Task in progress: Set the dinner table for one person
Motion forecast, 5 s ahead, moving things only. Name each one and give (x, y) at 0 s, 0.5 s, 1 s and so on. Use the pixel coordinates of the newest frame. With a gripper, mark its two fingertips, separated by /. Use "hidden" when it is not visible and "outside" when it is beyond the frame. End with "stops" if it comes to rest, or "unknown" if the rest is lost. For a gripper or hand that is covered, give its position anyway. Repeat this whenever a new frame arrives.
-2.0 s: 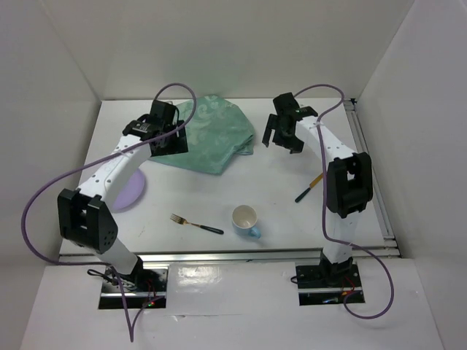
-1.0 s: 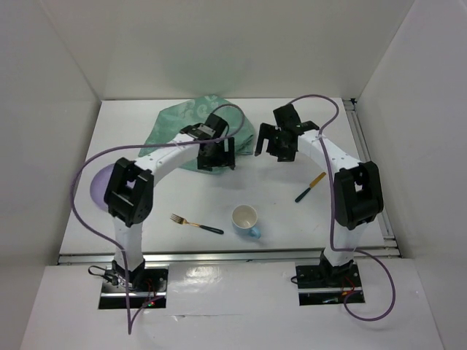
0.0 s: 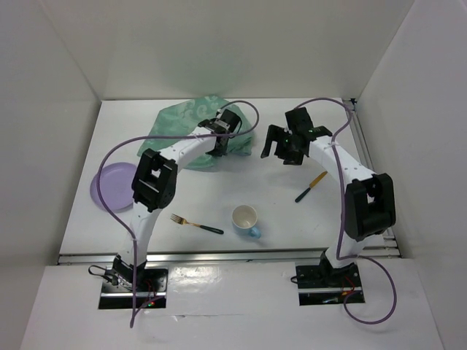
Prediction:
green patterned placemat: (201, 133) (197, 132) (197, 131) (197, 131) (202, 131) (239, 147) (242, 151) (241, 151) (241, 151) (233, 152) (228, 152)
robot's left gripper: (213, 154)/(213, 154) (201, 139)/(201, 139) (200, 130)/(200, 130) (197, 125)/(197, 125) (196, 125)/(196, 125) (205, 139)/(227, 144) (161, 151)/(181, 144) (169, 162)/(187, 156) (185, 152)/(185, 152) (177, 119)/(177, 119) (174, 122)/(174, 122)
robot's right gripper: (263, 156)/(284, 162) (247, 152)/(266, 157) (232, 149)/(251, 152) (239, 144)/(249, 145) (253, 132)/(253, 132) (292, 116)/(313, 121) (295, 143)/(316, 151) (288, 163)/(308, 172) (284, 175)/(304, 183) (281, 173)/(300, 180) (266, 176)/(266, 176)

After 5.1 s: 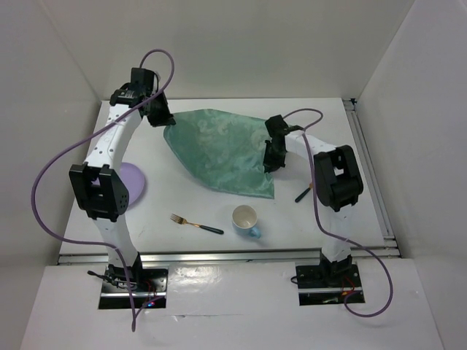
robot's left gripper: (173, 123)/(173, 123) (165, 120)/(165, 120) (163, 160)/(183, 153) (149, 192)/(165, 185) (161, 185)/(163, 184) (156, 176)/(163, 172) (156, 176)/(161, 173) (149, 181)/(163, 174) (156, 177)/(156, 177) (154, 164)/(154, 164) (153, 177)/(157, 175)
robot's right gripper: (267, 171)/(267, 171) (282, 146)/(282, 146) (277, 164)/(294, 168) (282, 177)/(298, 182) (288, 186)/(289, 187) (289, 165)/(289, 165) (292, 161)/(292, 161) (286, 177)/(296, 181) (288, 188)/(291, 189) (290, 147)/(290, 147) (291, 139)/(291, 139)

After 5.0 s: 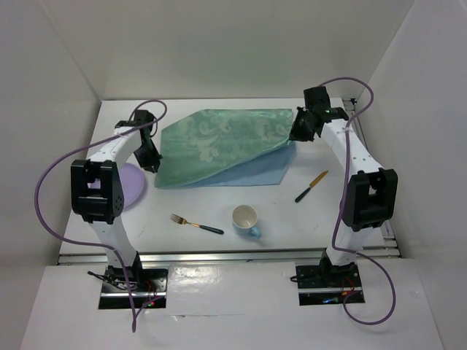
green patterned placemat: (222, 148) (222, 148) (223, 149) (225, 149) (225, 140) (225, 130) (238, 152) (228, 168) stops
robot's left gripper: (154, 172)/(155, 171) (151, 183)/(165, 177) (161, 181)/(161, 181) (162, 168)/(162, 168) (164, 165)/(164, 165) (163, 132)/(163, 132) (165, 161)/(165, 161) stops
robot's right gripper: (291, 138)/(291, 138) (291, 145)/(291, 145) (291, 162)/(291, 162) (274, 176)/(288, 181) (269, 175)/(273, 177) (278, 129)/(278, 129) (298, 164)/(308, 168) (291, 174)/(301, 179) (274, 204)/(288, 210) (265, 211)/(273, 214) (273, 185)/(273, 185)

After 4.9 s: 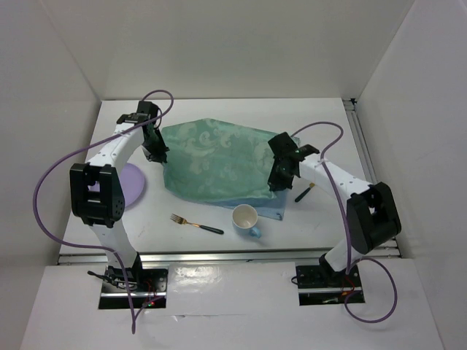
green patterned placemat: (228, 166) (228, 167) (228, 167) (227, 159) (223, 141) (223, 129) (229, 115) (226, 97) (226, 154) (225, 157) (224, 161)
robot's left gripper: (164, 162)/(164, 162) (164, 164)/(164, 164) (164, 164)/(164, 164) (164, 164)/(164, 164) (163, 126)/(163, 126) (132, 88)/(132, 88) (147, 85)/(147, 85) (145, 83)/(145, 83) (140, 167)/(157, 153) (173, 146)/(173, 146) (172, 169)/(172, 169)
robot's right gripper: (272, 189)/(272, 189) (281, 215)/(293, 218) (272, 217)/(285, 223) (278, 211)/(279, 211) (289, 123)/(289, 123) (310, 99)/(310, 99) (314, 79)/(314, 79) (308, 82)/(308, 82) (290, 163)/(308, 171) (277, 144)/(277, 144) (272, 164)/(272, 164)

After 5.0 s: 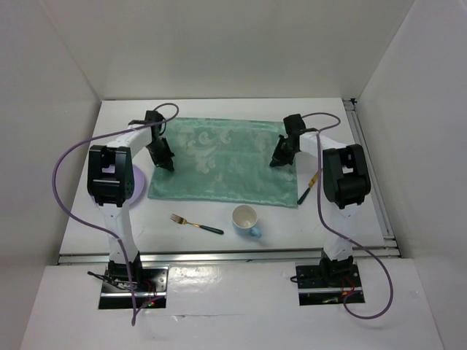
light blue mug: (246, 220) (246, 220) (246, 220) (246, 220) (246, 215) (255, 170) (277, 132) stops
robot's left gripper: (172, 170)/(172, 170) (168, 178)/(168, 178) (164, 168)/(166, 168) (157, 150)/(164, 147) (158, 153)/(165, 150) (159, 159)/(166, 157) (160, 163)/(166, 160) (154, 171)/(160, 168) (124, 188)/(138, 175) (118, 215)/(126, 198) (120, 210)/(123, 201)
robot's right gripper: (272, 165)/(272, 165) (273, 166)/(273, 166) (269, 158)/(272, 159) (243, 192)/(265, 191) (253, 219)/(262, 218) (266, 157)/(268, 157) (287, 132)/(288, 133) (291, 134)/(293, 135) (277, 121)/(295, 129) (286, 109)/(308, 118) (293, 136)/(315, 144)

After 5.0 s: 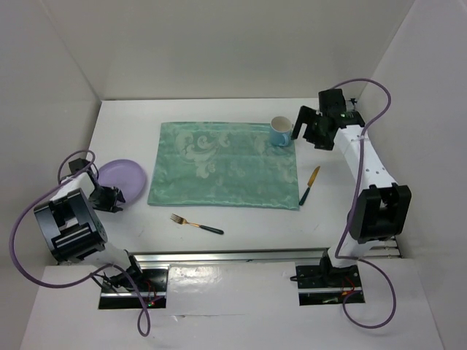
purple plate: (120, 183) (131, 150) (208, 139) (229, 160) stops
gold knife with dark handle: (309, 186) (309, 186) (309, 186) (309, 186) (310, 186) (310, 183) (296, 164) (279, 176) (276, 172) stops
robot's left gripper: (120, 209)/(123, 202) (119, 173)/(119, 173) (184, 147)/(184, 147) (206, 169)/(206, 169) (195, 172)/(209, 168) (183, 163)/(198, 158) (182, 201)/(194, 198) (183, 214)/(196, 209) (187, 219)/(202, 215) (195, 227)/(213, 220) (202, 232)/(217, 221)
robot's right gripper: (293, 138)/(316, 146) (302, 136)/(325, 144) (308, 148)/(330, 157) (308, 170)/(329, 181) (304, 191)/(316, 199) (308, 199)/(308, 199) (290, 178)/(292, 178) (276, 190)/(279, 191) (273, 184)/(276, 185) (268, 181)/(285, 184) (273, 169)/(291, 172)

